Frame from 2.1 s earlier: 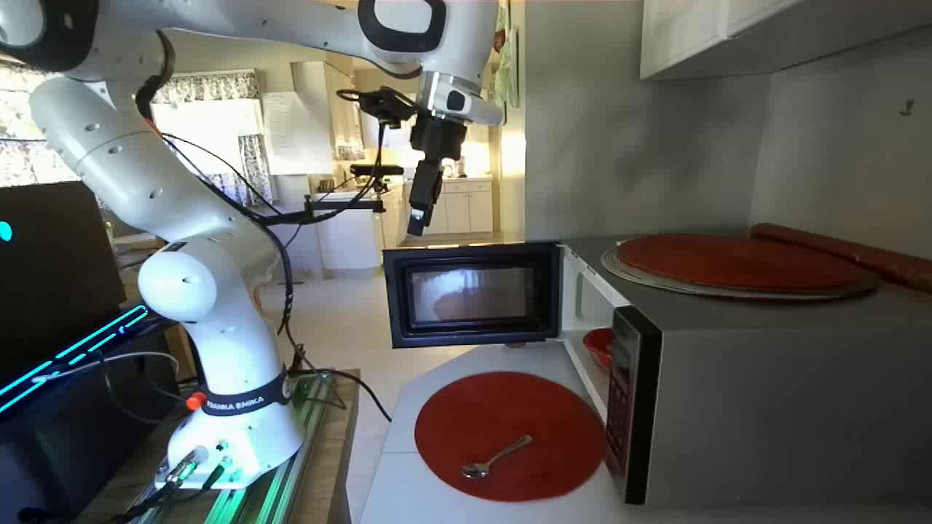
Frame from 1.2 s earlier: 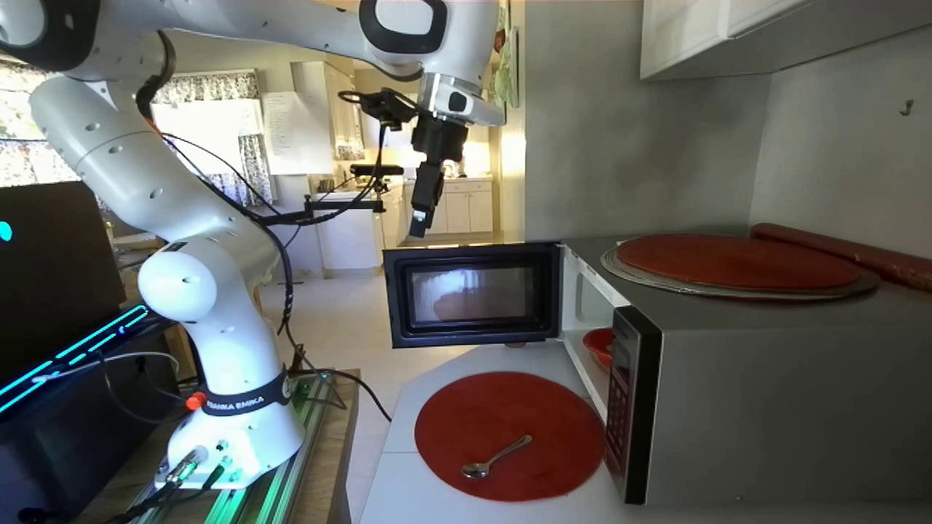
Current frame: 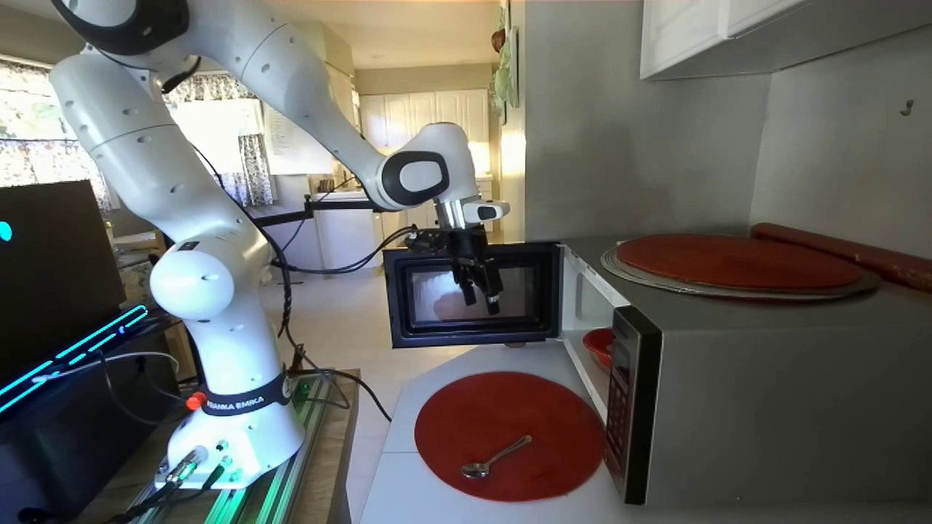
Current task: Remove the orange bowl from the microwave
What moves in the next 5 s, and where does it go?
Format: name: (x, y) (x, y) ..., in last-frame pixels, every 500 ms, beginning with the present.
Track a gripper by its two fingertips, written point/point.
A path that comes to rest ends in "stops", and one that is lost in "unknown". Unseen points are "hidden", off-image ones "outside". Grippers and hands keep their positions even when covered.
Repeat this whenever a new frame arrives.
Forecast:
gripper: (495, 313)/(473, 305) (527, 292)/(500, 293) (546, 286)/(520, 290) (545, 285)/(520, 289) (544, 258)/(516, 272) (558, 259)/(530, 280) (567, 281)/(546, 306) (567, 281)/(546, 307) (563, 283)/(542, 308) (549, 294)/(527, 316) (560, 307)/(537, 328)

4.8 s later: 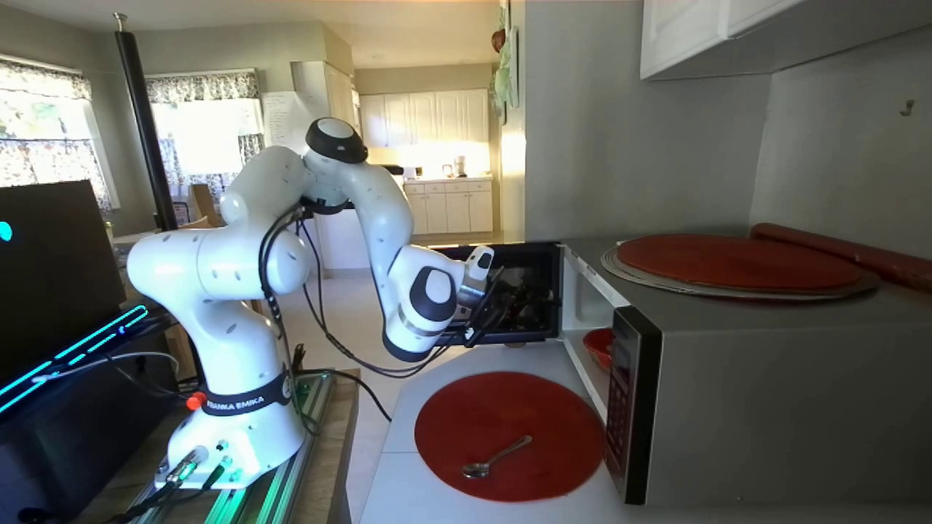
orange bowl: (620, 349) (620, 349) (620, 349) (620, 349) (620, 349) (620, 349) (620, 349) (618, 349) (612, 347) (606, 345) (593, 356)
gripper: (556, 304)/(533, 325) (564, 310)/(541, 330) (565, 310)/(541, 330) (564, 307)/(540, 326) (571, 307)/(549, 325) (587, 317)/(566, 337) (596, 330)/(576, 350) (594, 339)/(585, 348) (592, 341)/(591, 342) (590, 340)/(588, 342) (569, 353)/(567, 354)

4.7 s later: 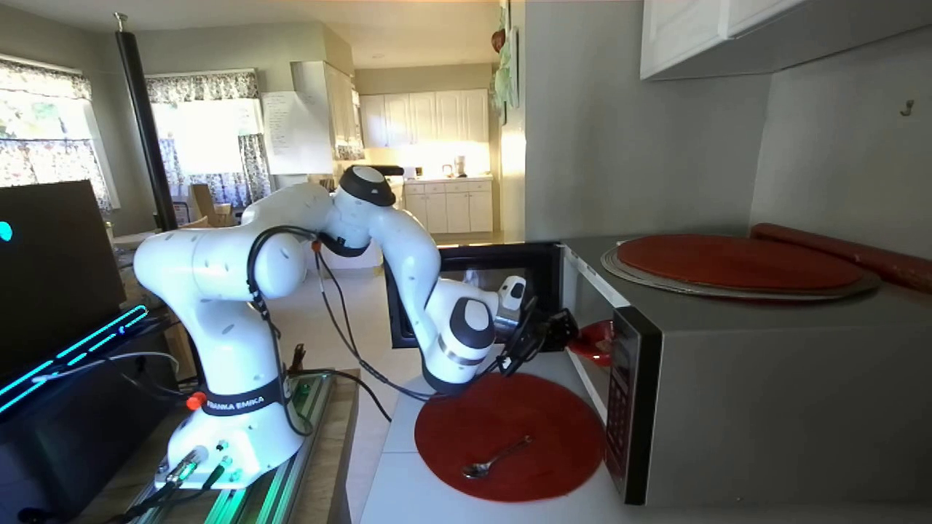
orange bowl: (604, 345) (587, 362) (570, 379) (566, 390) (563, 400) (554, 418) (555, 426) (558, 443) (563, 488) (583, 509) (593, 518)
gripper: (584, 341)/(583, 342) (559, 358)/(557, 359) (548, 371)/(547, 372) (544, 394)/(542, 395) (542, 396)/(540, 397) (536, 405)/(535, 406) (537, 409)/(535, 410) (542, 420)/(541, 421) (550, 466)/(549, 466) (576, 488)/(574, 488) (586, 500)/(585, 500)

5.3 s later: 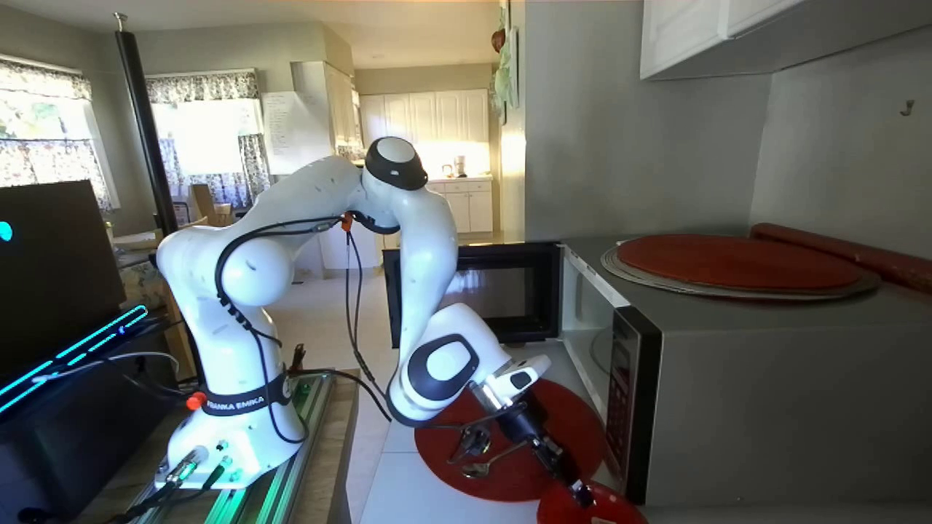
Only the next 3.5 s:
gripper: (586, 500)/(585, 500) (586, 500)/(585, 500) (586, 499)/(585, 498) (593, 491)/(580, 485) (572, 464)/(544, 452) (535, 442)/(504, 429) (525, 404)/(496, 391) (530, 390)/(500, 379)

